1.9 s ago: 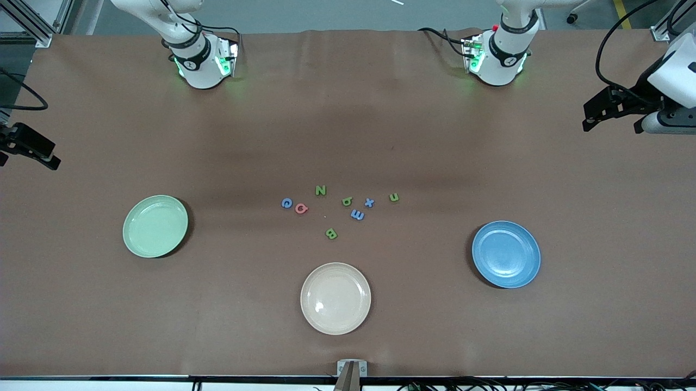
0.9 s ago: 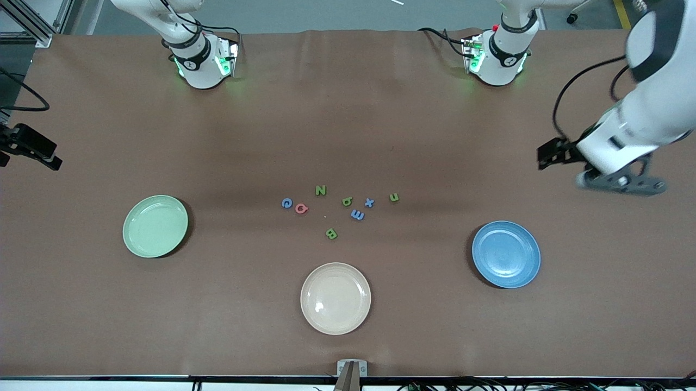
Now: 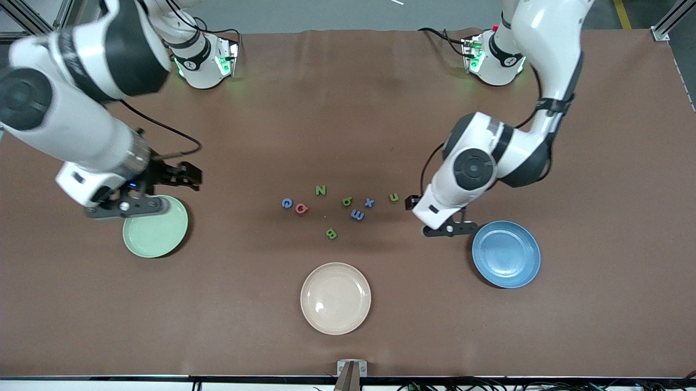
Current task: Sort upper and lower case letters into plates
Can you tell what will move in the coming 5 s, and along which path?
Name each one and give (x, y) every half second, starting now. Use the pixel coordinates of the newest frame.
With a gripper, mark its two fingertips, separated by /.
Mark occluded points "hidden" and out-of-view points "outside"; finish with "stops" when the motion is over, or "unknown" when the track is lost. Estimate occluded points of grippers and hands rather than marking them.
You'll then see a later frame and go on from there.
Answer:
green letter u: (394, 197) hidden hidden hidden hidden hidden hidden hidden hidden hidden (513, 241)
robot's left gripper: (415, 208)/(447, 206) (392, 205)/(418, 199) (390, 203)/(403, 199) (386, 200)/(398, 196) (391, 202)/(398, 199) (460, 226)/(468, 223) (495, 232)/(502, 229) (509, 243)/(519, 237) (483, 245)/(506, 228) (419, 228)/(438, 206) (380, 216)/(391, 194)
robot's right gripper: (155, 191)/(196, 187) (238, 219)/(273, 222) (297, 234)/(325, 241) (311, 238)/(338, 245) (317, 236)/(342, 241) (320, 233)/(345, 238) (322, 231)/(345, 236) (323, 232)/(342, 236) (328, 233)/(339, 236) (328, 233)/(339, 236) (323, 232)/(334, 234)

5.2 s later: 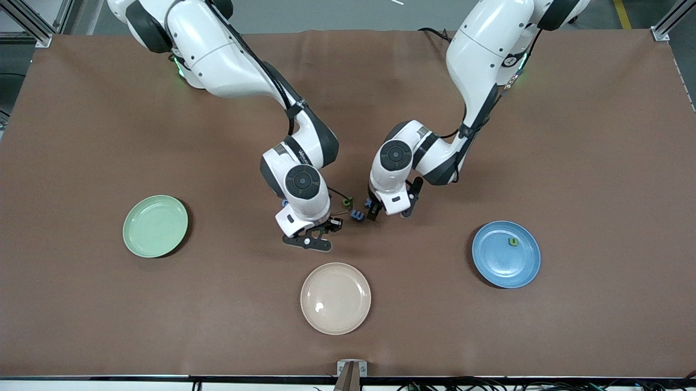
blue letter x: (370, 202) hidden hidden hidden hidden hidden (496, 242) stops
robot's left gripper: (373, 214)/(382, 192) (365, 208)/(372, 191) (371, 208)/(375, 200) (421, 226)/(425, 219) (486, 242)/(491, 235) (496, 248)/(508, 234) (434, 239)/(456, 219) (378, 227)/(399, 208) (361, 227)/(374, 209) stops
robot's right gripper: (315, 228)/(326, 230) (266, 225)/(279, 225) (184, 211)/(196, 208) (143, 209)/(154, 204) (156, 208)/(167, 203) (162, 211)/(172, 206) (163, 212)/(173, 207) (152, 213)/(175, 202) (171, 209)/(199, 201) (230, 195)/(259, 195) (262, 203)/(290, 203)

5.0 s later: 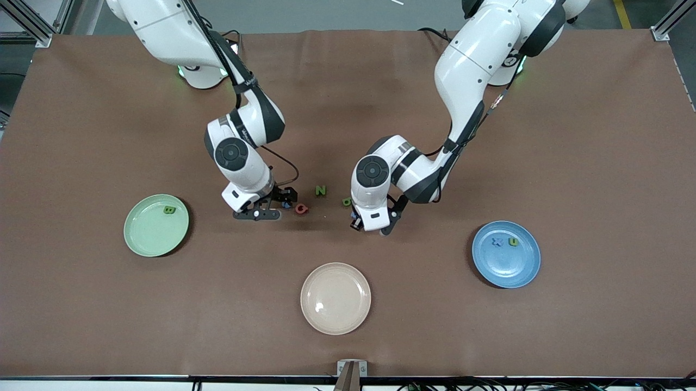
robot's left gripper: (360, 225)/(369, 209) (356, 223)/(364, 209) (355, 221)/(362, 210) (359, 222)/(363, 216) (407, 237)/(411, 230) (471, 246)/(476, 239) (504, 254)/(509, 247) (489, 258)/(507, 238) (434, 245)/(452, 223) (376, 224)/(392, 207) (344, 210)/(360, 197)
robot's right gripper: (262, 203)/(290, 203) (272, 207)/(297, 207) (274, 205)/(298, 204) (271, 203)/(298, 202) (270, 200)/(297, 197) (271, 200)/(297, 198) (274, 202)/(297, 199) (275, 204)/(296, 202) (277, 205)/(295, 203) (281, 205)/(291, 204) (259, 212)/(270, 210)

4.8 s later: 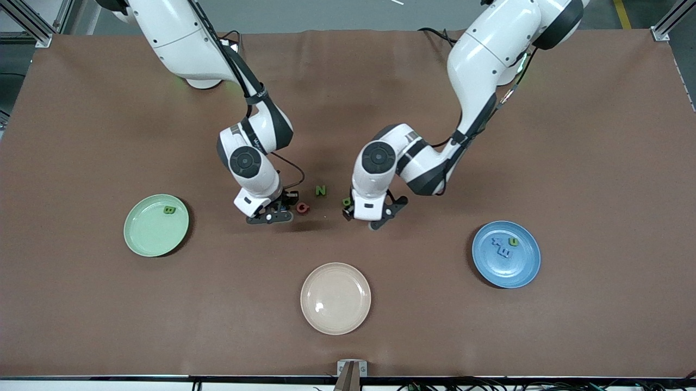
robot's left gripper: (352, 215)/(369, 201) (342, 207)/(357, 196) (339, 202)/(353, 194) (340, 203)/(353, 195) (341, 203)/(354, 195) (342, 204)/(354, 196) (342, 206)/(354, 198) (343, 206)/(354, 199) (343, 205)/(353, 199) (344, 209)/(353, 203) (389, 245)/(399, 237)
robot's right gripper: (277, 207)/(287, 206) (209, 223)/(220, 220) (148, 226)/(159, 222) (150, 215)/(160, 211) (145, 214)/(158, 209) (130, 222)/(158, 213) (180, 214)/(210, 212) (242, 208)/(271, 213) (267, 207)/(292, 215) (278, 201)/(303, 210) (284, 201)/(308, 210)

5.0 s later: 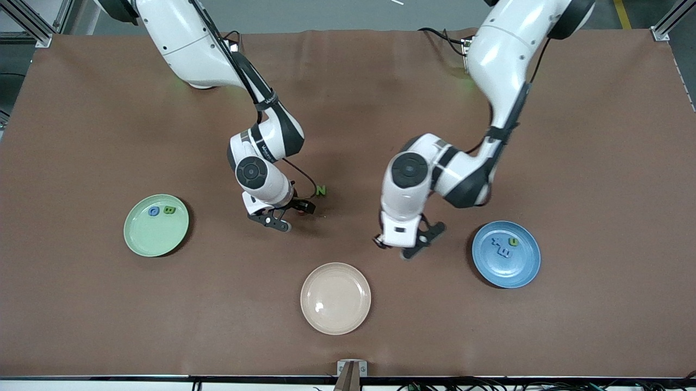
robot's left gripper: (392, 246)/(402, 239) (475, 262)/(486, 255) (520, 260)/(532, 253) (523, 258)/(534, 251) (510, 263)/(521, 256) (500, 267)/(524, 250) (501, 259)/(528, 241) (528, 259)/(561, 244) (602, 234)/(644, 221) (627, 188)/(677, 176) (628, 148)/(676, 140)
robot's right gripper: (284, 201)/(308, 210) (289, 201)/(310, 207) (293, 201)/(310, 207) (296, 203)/(307, 206) (298, 204)/(304, 206) (297, 204)/(305, 207) (287, 206)/(305, 212) (286, 209)/(300, 214) (287, 211)/(300, 215) (289, 213)/(299, 216) (268, 211)/(279, 214)

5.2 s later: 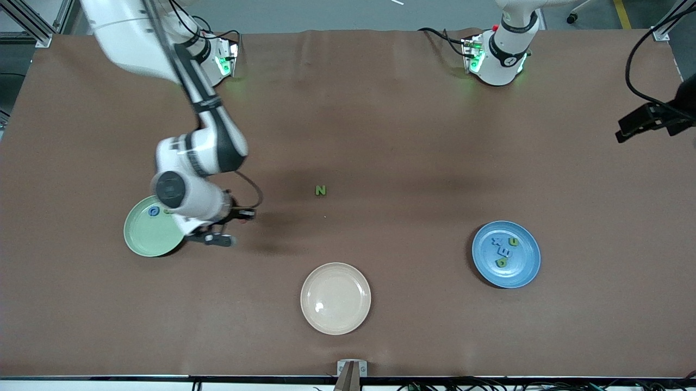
robot's left gripper: (618, 139)/(665, 132) (591, 117)/(639, 112) (587, 119)/(634, 115) (586, 125)/(633, 121) stops
robot's right gripper: (236, 215)/(247, 217) (166, 227)/(176, 226) (168, 228)/(178, 226) (166, 227)/(183, 225) (178, 211)/(206, 207) (244, 194)/(273, 187) (300, 194)/(328, 190) (310, 192)/(336, 189) (312, 191)/(333, 189) (317, 192)/(326, 191) (311, 192)/(320, 191)

